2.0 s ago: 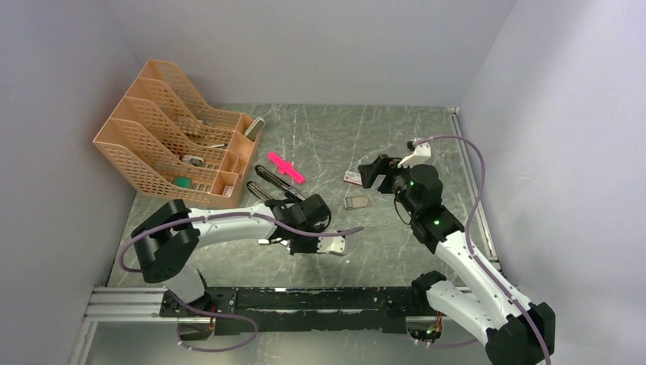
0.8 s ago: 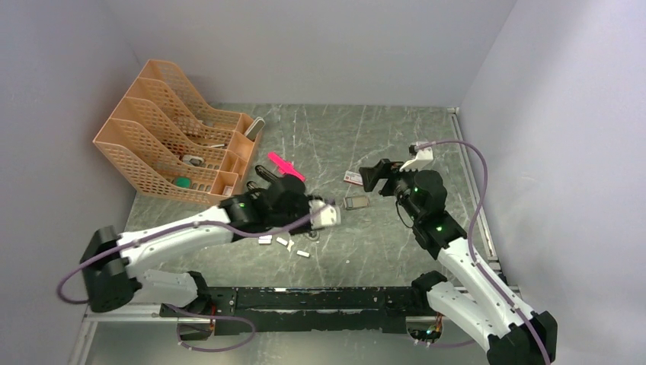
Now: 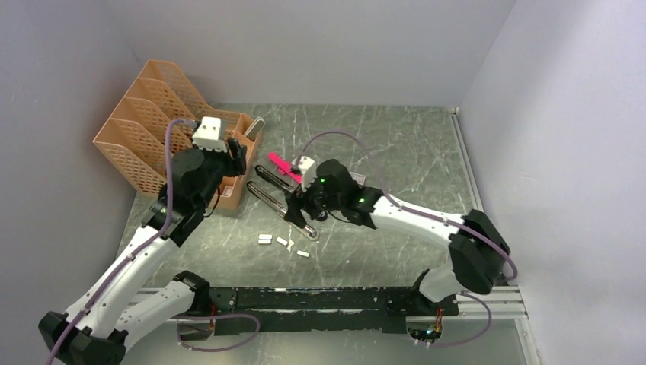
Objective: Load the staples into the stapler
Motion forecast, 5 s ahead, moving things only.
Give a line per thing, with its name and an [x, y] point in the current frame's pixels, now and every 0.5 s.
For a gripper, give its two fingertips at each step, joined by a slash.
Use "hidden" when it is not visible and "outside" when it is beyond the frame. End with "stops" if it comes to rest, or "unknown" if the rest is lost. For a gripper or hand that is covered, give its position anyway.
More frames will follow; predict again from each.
robot's left gripper: [225, 143]/[245, 145] [194, 149]/[215, 146] [195, 149]/[216, 147] [197, 150]/[218, 147] [200, 150]/[220, 148] stops
robot's right gripper: [285, 217]/[299, 200] [249, 234]/[260, 215] [251, 242]/[262, 223] [255, 243]/[265, 223] [256, 243]/[266, 223] [262, 244]/[272, 224] [263, 247]/[273, 226] [256, 243]/[266, 223] [256, 241]/[267, 221] [261, 242]/[271, 223] [263, 243]/[274, 223]

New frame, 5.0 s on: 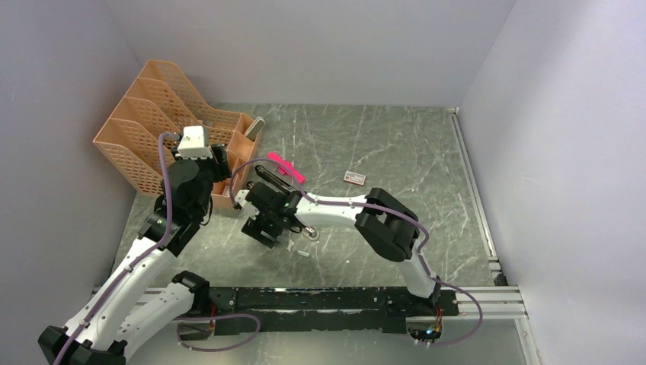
robot's right gripper: [263, 243]/[274, 223] [267, 243]/[278, 224] [258, 244]/[268, 224] [260, 240]/[271, 220] [264, 241]/[275, 222] [261, 240]/[272, 220] [289, 243]/[301, 220] [305, 259]/[315, 238] [307, 262]/[315, 242] [306, 261]/[311, 246] [305, 259]/[309, 249]

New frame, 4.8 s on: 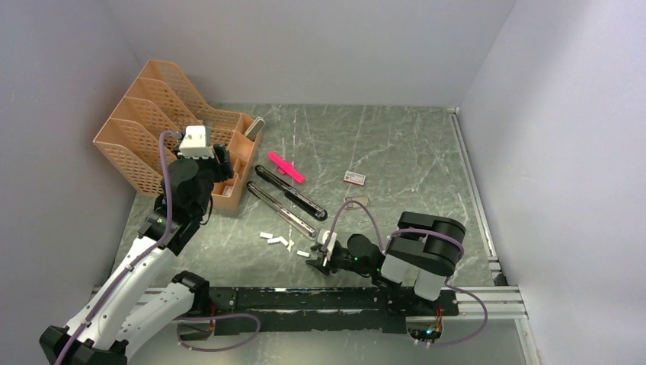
silver staple strip: [303, 254] [303, 254] [303, 254] [302, 254] [302, 254] [300, 235] [299, 213] [299, 204] [299, 200] [296, 208] [294, 212]
robot's left gripper: [205, 150]/[227, 150] [205, 150]/[227, 150] [205, 150]/[226, 150] [206, 150]/[227, 150] [206, 150]/[227, 150] [205, 150]/[226, 149] [228, 156]/[248, 154] [233, 150]/[254, 148] [246, 156]/[267, 157] [255, 178]/[273, 181] [256, 182]/[275, 185]
robot's right gripper: [305, 260]/[309, 248] [305, 258]/[308, 250] [304, 257]/[306, 250] [304, 255]/[305, 252] [305, 254]/[305, 253] [295, 232]/[295, 232] [301, 212]/[302, 211] [307, 203]/[308, 202] [303, 198]/[304, 197] [302, 209]/[302, 208] [298, 214]/[298, 214]

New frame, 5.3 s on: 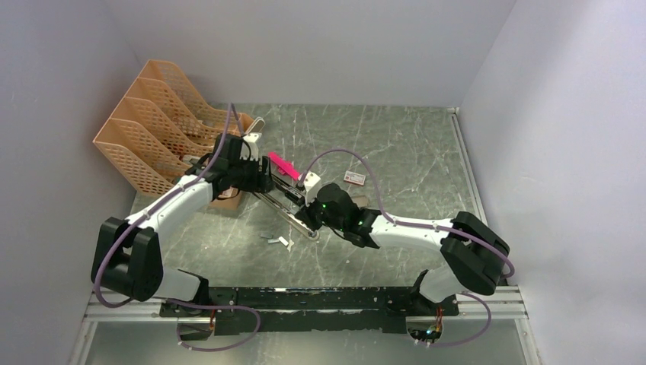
robot's left gripper: [258, 184]/[275, 187] [257, 187]/[273, 189] [259, 189]/[274, 191] [260, 190]/[276, 193] [261, 191]/[277, 194] [261, 193]/[277, 197] stops

